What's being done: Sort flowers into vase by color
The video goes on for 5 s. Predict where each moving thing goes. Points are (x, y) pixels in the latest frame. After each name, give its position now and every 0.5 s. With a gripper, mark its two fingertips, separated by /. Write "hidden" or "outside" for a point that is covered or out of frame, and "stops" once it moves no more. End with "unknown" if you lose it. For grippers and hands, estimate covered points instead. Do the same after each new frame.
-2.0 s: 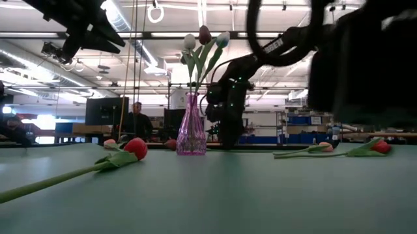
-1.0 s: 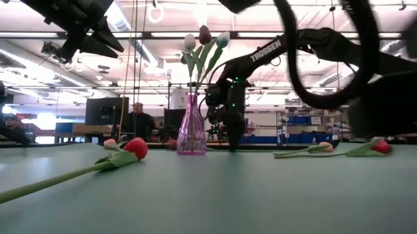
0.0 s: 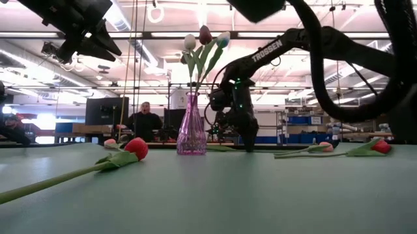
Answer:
dark red tulip: (222, 149) (225, 129) (227, 86) (229, 28) (231, 16) (190, 19) (196, 31) (197, 37) (200, 45) (201, 52) (203, 56)
robot's left gripper: (115, 59)/(121, 54) (115, 59)/(121, 53) (115, 55)/(120, 49) (108, 32)/(110, 24) (109, 26)/(111, 18) (110, 26)/(111, 18) (110, 26)/(111, 18) (110, 26)/(111, 18) (110, 25)/(111, 17) (110, 25)/(111, 17) (118, 57)/(122, 50)
robot's right gripper: (249, 155)/(250, 155) (247, 151)/(247, 151) (242, 93)/(242, 93) (232, 34)/(232, 34) outside outside (199, 34)/(199, 34) (190, 45)/(190, 45) (187, 62)/(194, 66) (213, 64)/(224, 73) (260, 44)/(270, 56)

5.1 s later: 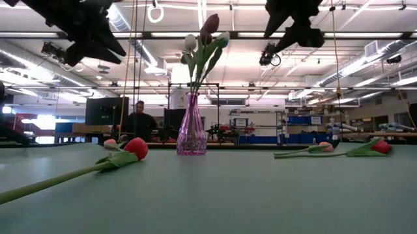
pink tulip: (113, 146) (113, 146) (113, 146) (113, 146) (113, 146) (113, 146) (113, 147) (130, 95) (132, 15) hidden hidden
robot's left gripper: (121, 62)/(126, 55) (122, 92)/(131, 87) (110, 119)/(121, 115) (111, 133)/(122, 130) (120, 146)/(129, 143) (114, 154)/(122, 152) (118, 148)/(118, 148) (127, 97)/(127, 96) (125, 18)/(125, 18) outside outside
robot's right gripper: (267, 38)/(276, 52) (339, 66)/(343, 78) (333, 65)/(340, 85) (332, 58)/(338, 78) (332, 61)/(338, 81) (318, 69)/(325, 86) (286, 47)/(290, 63) (264, 16)/(263, 34) outside/(217, 3) outside outside

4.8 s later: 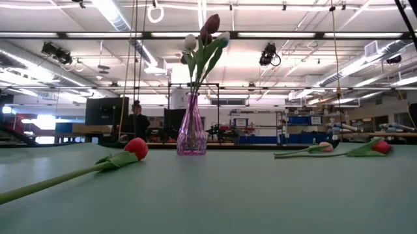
robot's left gripper: outside outside outside outside outside outside (30, 2)/outside (25, 19)/outside stops

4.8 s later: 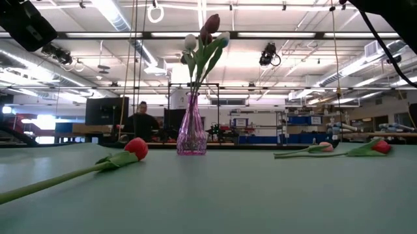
robot's left gripper: (24, 20)/outside (24, 20)/outside (24, 20)/outside (24, 20)/outside (44, 28)/(28, 7) (69, 38)/(63, 22) (77, 39)/(72, 25) (77, 51)/(72, 38) (82, 59)/(81, 48) (94, 69)/(97, 61) (97, 71)/(101, 65)
robot's right gripper: outside outside outside outside outside outside (262, 17)/(277, 24) (299, 86)/(318, 86) (305, 127)/(319, 127) (307, 143)/(318, 145) (304, 154)/(314, 156)

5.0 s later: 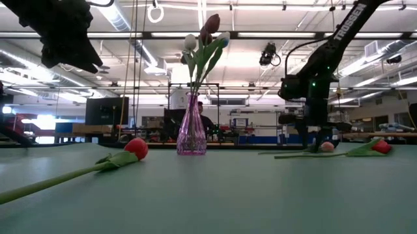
pink tulip: (309, 150) (301, 133) (285, 82) (269, 24) hidden hidden hidden hidden hidden hidden hidden
robot's left gripper: (97, 71)/(101, 65) (95, 72)/(99, 64) (93, 72)/(96, 63) (91, 68)/(92, 57) (99, 57)/(99, 44) (64, 79)/(66, 68) (48, 89)/(53, 80) (46, 93)/(50, 85) (46, 96)/(50, 89) (47, 96)/(51, 89) (64, 90)/(67, 82)
robot's right gripper: (304, 154)/(314, 156) (304, 146)/(305, 146) (282, 92)/(283, 92) (267, 5)/(267, 5) outside outside outside outside outside outside outside

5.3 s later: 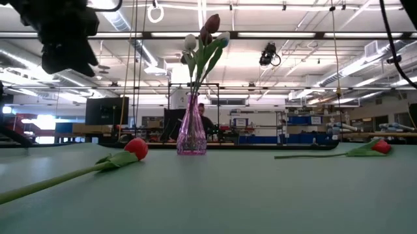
red tulip: (354, 151) (354, 151) (354, 151) (354, 151) (354, 151) (354, 151) (349, 151) (329, 143) (296, 96) (256, 37) hidden
robot's left gripper: (94, 76)/(97, 66) (114, 92)/(120, 83) (115, 97)/(121, 89) (117, 99)/(124, 91) (119, 100)/(126, 93) (118, 101)/(126, 93) (119, 101)/(127, 93) (118, 101)/(127, 93) (114, 99)/(119, 89) (109, 84)/(111, 72) (84, 47)/(79, 28)
robot's right gripper: outside (237, 36)/(256, 41) (265, 62)/(287, 64) (311, 78)/(338, 80) (342, 125)/(370, 127) (341, 153)/(365, 158) (353, 155)/(359, 156) (334, 146)/(334, 146) (297, 104)/(298, 105) (249, 34)/(249, 35) outside

